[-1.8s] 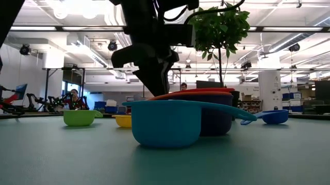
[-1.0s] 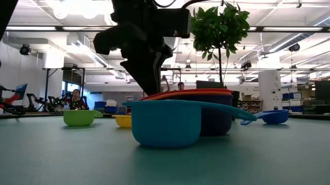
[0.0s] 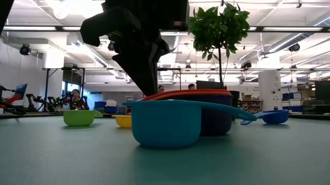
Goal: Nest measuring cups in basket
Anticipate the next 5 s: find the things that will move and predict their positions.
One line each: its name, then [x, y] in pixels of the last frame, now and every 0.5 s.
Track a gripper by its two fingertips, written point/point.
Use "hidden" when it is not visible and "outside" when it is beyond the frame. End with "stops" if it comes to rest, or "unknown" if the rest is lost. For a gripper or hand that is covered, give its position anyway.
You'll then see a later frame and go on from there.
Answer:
teal measuring cup: [172, 122] [172, 122] [172, 122] [172, 122] [172, 122] [172, 122] [172, 122] [169, 121] [160, 119] [153, 117] [148, 117]
robot's left gripper: [154, 100]/[154, 100] [147, 74]/[147, 74] [135, 43]/[135, 43] [126, 41]/[126, 41] [122, 24]/[122, 24] [118, 22]/[118, 22] [119, 18]/[119, 18] stops
robot's right gripper: outside outside outside outside outside [250, 7]/[250, 7] [227, 85]/[227, 86] [227, 100]/[224, 102] [236, 129]/[229, 124] [230, 114]/[221, 120] [212, 112]/[208, 114]

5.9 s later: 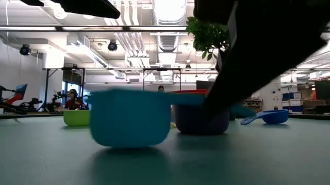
teal measuring cup: [140, 116] [145, 70] [193, 42] [198, 61] [202, 81] [207, 100] [205, 100] [204, 100] [203, 100] [200, 100] [199, 100]
robot's left gripper: [120, 16]/[120, 16] [120, 16]/[120, 16] [120, 16]/[120, 16] [120, 16]/[120, 16] [120, 16]/[120, 16] [114, 23]/[114, 23] [112, 55]/[112, 55] [112, 53]/[112, 53] [113, 52]/[113, 52] [115, 49]/[115, 49] [135, 5]/[135, 5]
robot's right gripper: [209, 119]/[207, 123] [223, 64]/[217, 79] [237, 37]/[237, 46] [248, 72]/[250, 75] [245, 71]/[249, 76] [251, 57]/[250, 59] [264, 103]/[264, 103] [233, 68]/[233, 68] [242, 102]/[242, 102] [179, 62]/[179, 62] [191, 52]/[191, 52]

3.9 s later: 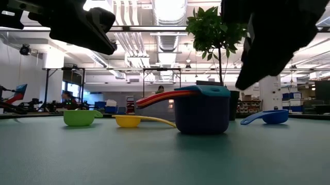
dark purple measuring cup: [199, 113] [199, 113] [199, 113] [199, 113] [199, 113] [199, 113] [200, 113] [206, 113] stops
red measuring cup: [196, 104] [196, 104] [196, 104] [196, 104] [196, 104] [196, 104] [198, 104] [204, 104] stops
orange measuring cup: [197, 107] [197, 107] [197, 107] [197, 107] [197, 107] [197, 107] [198, 107] [204, 107] stops
robot's left gripper: [113, 53]/[113, 53] [114, 50]/[114, 50] [131, 7]/[131, 7] [154, 29]/[154, 29] [207, 51]/[207, 51] [202, 82]/[202, 82] [195, 92]/[195, 92] [172, 86]/[172, 86] [189, 96]/[189, 96] [163, 101]/[163, 101] [160, 70]/[160, 70]
robot's right gripper: [243, 92]/[243, 92] [176, 65]/[176, 65] [194, 51]/[194, 51] [177, 1]/[177, 1] outside outside outside outside outside outside outside

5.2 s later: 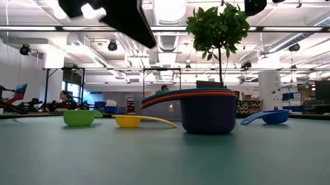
green measuring cup: [80, 117] [80, 117] [80, 117] [80, 117] [84, 114] [92, 107] [100, 100] [124, 86] [157, 70] [187, 58] [195, 69]
robot's left gripper: [154, 48]/[154, 48] [131, 37]/[131, 37] [112, 20]/[112, 20] [84, 65]/[84, 65] [79, 94]/[74, 96] [77, 113]/[73, 118] [84, 110]/[84, 110] [126, 54]/[126, 54] [166, 50]/[166, 50] [187, 43]/[187, 42] [195, 60]/[196, 60]
robot's right gripper: outside [225, 21]/[225, 21] [233, 56]/[233, 56] [231, 36]/[231, 36] [230, 38]/[230, 38] [231, 41]/[231, 41] [231, 42]/[231, 42] [233, 44]/[233, 44] [235, 46]/[235, 46] stops

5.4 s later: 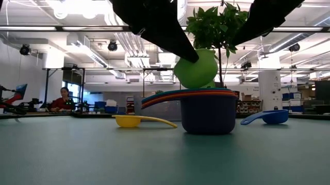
green measuring cup: [196, 69] [208, 96] stops
robot's left gripper: [196, 60]/[197, 60] [197, 59]/[199, 59] [195, 38]/[195, 39] [141, 33]/[137, 32] [129, 36]/[125, 36] [129, 37]/[125, 36] [129, 37]/[125, 37] [128, 38]/[124, 38] stops
robot's right gripper: [235, 46]/[235, 46] [235, 46]/[235, 46] [237, 47]/[237, 47] [254, 76]/[254, 76] [260, 122]/[260, 122] [221, 106]/[221, 106] [193, 67]/[193, 67] [210, 76]/[210, 76] [220, 100]/[220, 100] [210, 100]/[210, 100] [208, 86]/[208, 86]

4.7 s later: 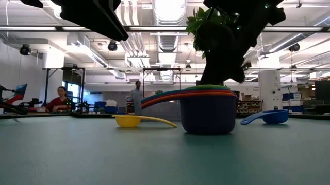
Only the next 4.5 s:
teal measuring cup: [204, 102] [204, 102] [204, 102] [204, 102] [204, 102] [204, 102] [204, 101] [204, 101] [207, 99] [222, 100]
green measuring cup: [207, 95] [207, 95] [207, 95] [206, 96] [205, 96] [205, 96] [205, 96] [205, 96] [207, 94] [221, 95]
dark purple measuring cup: [206, 113] [206, 113] [206, 113] [206, 113] [206, 113] [206, 113] [206, 113] [206, 113] [209, 113] [225, 113]
red measuring cup: [204, 104] [204, 104] [204, 104] [204, 104] [204, 104] [204, 104] [204, 104] [204, 104] [207, 103] [223, 104]
orange measuring cup: [204, 107] [204, 107] [204, 107] [204, 107] [204, 107] [204, 107] [204, 107] [204, 107] [208, 106] [223, 107]
robot's right gripper: [201, 94]/[201, 94] [215, 92]/[215, 92] [216, 108]/[216, 108] [195, 106]/[195, 106] [185, 96]/[185, 96] [186, 100]/[186, 100] [173, 98]/[173, 98] [169, 93]/[169, 93] [172, 96]/[172, 96] [173, 91]/[173, 91]

